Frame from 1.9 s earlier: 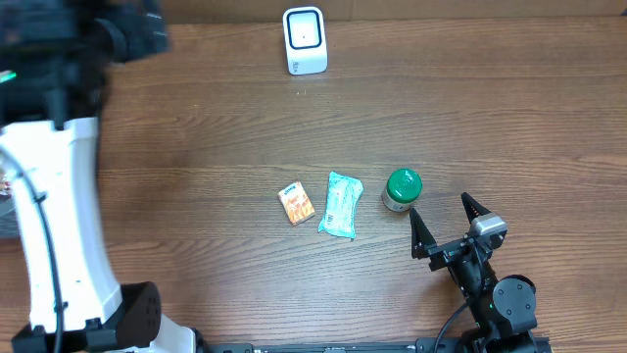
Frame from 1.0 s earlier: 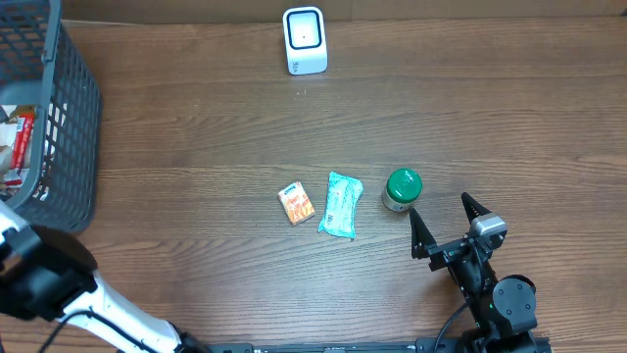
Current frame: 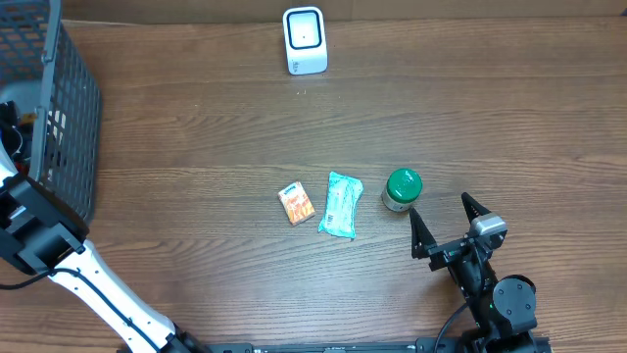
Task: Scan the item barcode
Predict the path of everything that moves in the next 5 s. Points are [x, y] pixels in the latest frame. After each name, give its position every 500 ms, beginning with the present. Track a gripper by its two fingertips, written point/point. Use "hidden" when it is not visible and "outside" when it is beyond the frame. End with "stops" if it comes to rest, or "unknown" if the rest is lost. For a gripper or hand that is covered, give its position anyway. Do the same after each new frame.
beige and brown snack pouch: [27, 139] [34, 136] [40, 133] [45, 130] [45, 130] [47, 130] [51, 131] [53, 131] [49, 129] [40, 123] [31, 118]
red stick packet: [23, 152] hidden hidden hidden hidden [47, 121] [84, 127] [84, 127] [77, 127] [59, 125] [41, 123]
robot's left gripper: [16, 169]/[59, 152] [30, 161]/[39, 158] outside outside outside [3, 105]/[4, 104] [18, 135]/[57, 111] [38, 139]/[83, 125] [47, 146]/[75, 139] [50, 148]/[52, 147] [21, 122]/[22, 121]

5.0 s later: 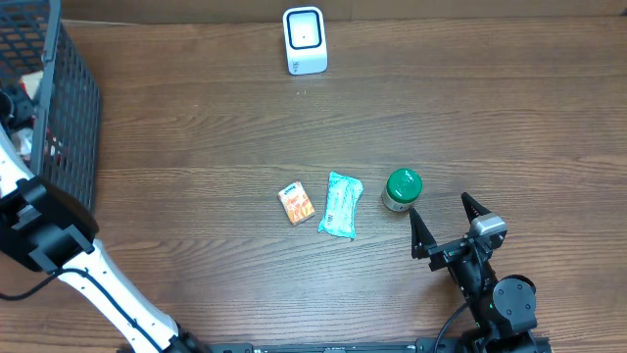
beige and brown snack pouch: [31, 118] [24, 108] [52, 114] [133, 143] [214, 172] [243, 185] stops
red stick packet: [41, 123] [23, 86] [53, 78] [158, 112] [262, 145] [304, 158] stops
robot's left gripper: [21, 122]/[22, 121] outside [65, 77]/[67, 76] [209, 128]/[210, 127] [260, 182]/[262, 181] [225, 182]/[270, 177] [209, 139]/[257, 130] [188, 119]/[237, 105] stops

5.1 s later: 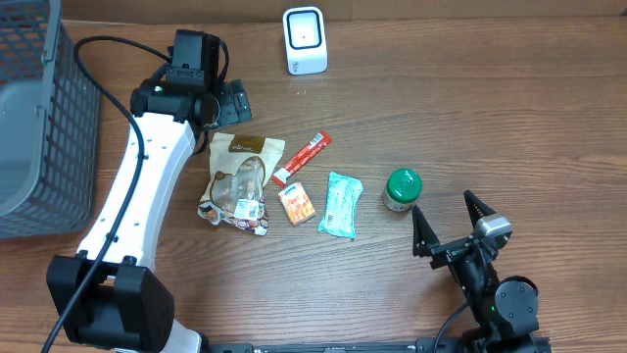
jar with green lid: [402, 190] [402, 190] [402, 190] [402, 190] [402, 190] [402, 190] [402, 190] [402, 190] [402, 190] [409, 193] [408, 203]
robot's right gripper: [416, 209]/[465, 194] [442, 217]/[496, 200] [474, 203]/[538, 186] [411, 143]/[466, 134] [396, 149]/[404, 149] [381, 145]/[398, 145] [361, 156]/[399, 155] [375, 174]/[421, 174] [379, 179]/[427, 179] [391, 182]/[439, 185] [388, 183]/[435, 187]

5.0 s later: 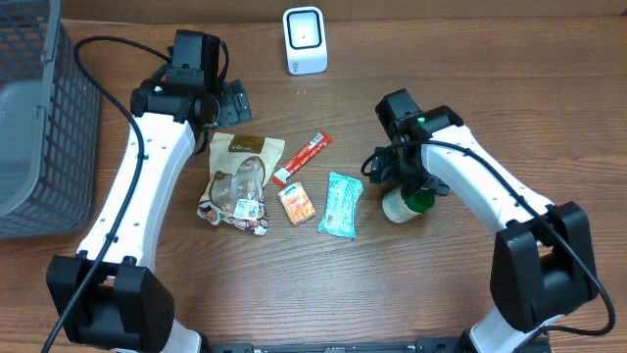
jar with green lid: [408, 203] [408, 220] [402, 223] [397, 226] [396, 226] [397, 226] [392, 224] [378, 219] [380, 218] [403, 215] [417, 213]
robot's right gripper: [388, 183]/[435, 187] [393, 193]/[436, 196] [389, 205]/[438, 207] [379, 222]/[427, 221] [379, 228]/[426, 227] [374, 220]/[420, 224] [375, 233]/[421, 238] [351, 212]/[393, 227] [368, 222]/[403, 231] [398, 213]/[445, 208] [410, 209]/[458, 217]

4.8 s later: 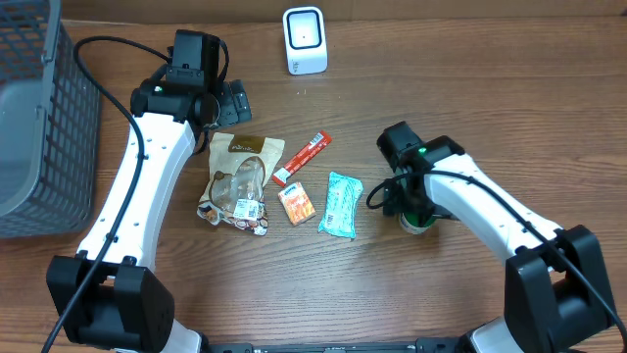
jar with green lid: [417, 213] [417, 213] [415, 211] [413, 208] [411, 208] [409, 209] [412, 209] [421, 203] [424, 190] [420, 179] [411, 182]
robot's right gripper: [405, 212]/[453, 210] [403, 203]/[441, 219] [406, 206]/[435, 214] [394, 195]/[440, 209] [390, 196]/[427, 226] [399, 194]/[423, 231] [412, 200]/[429, 226] [422, 195]/[446, 214] [417, 183]/[447, 191] [413, 183]/[441, 175] [401, 204]/[415, 181]

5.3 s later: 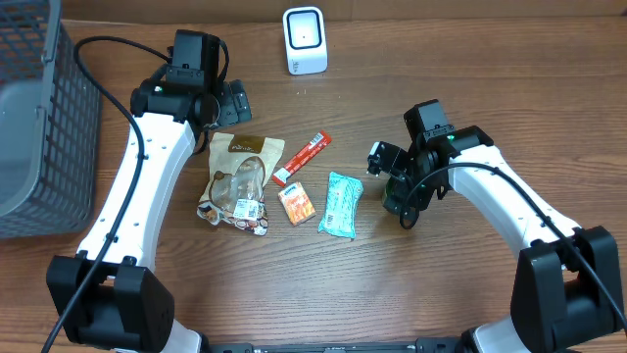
jar with green lid: [402, 189] [402, 190] [402, 190] [401, 190] [401, 190] [412, 197] stops
robot's right gripper: [397, 214]/[411, 173] [381, 155]/[418, 126] [390, 161]/[438, 166] [392, 183]/[437, 196] [391, 186]/[435, 200] [405, 195]/[434, 198] [397, 196]/[437, 192] [401, 198]/[434, 195] [400, 203]/[432, 200] [401, 204]/[429, 202] [398, 203]/[437, 203]

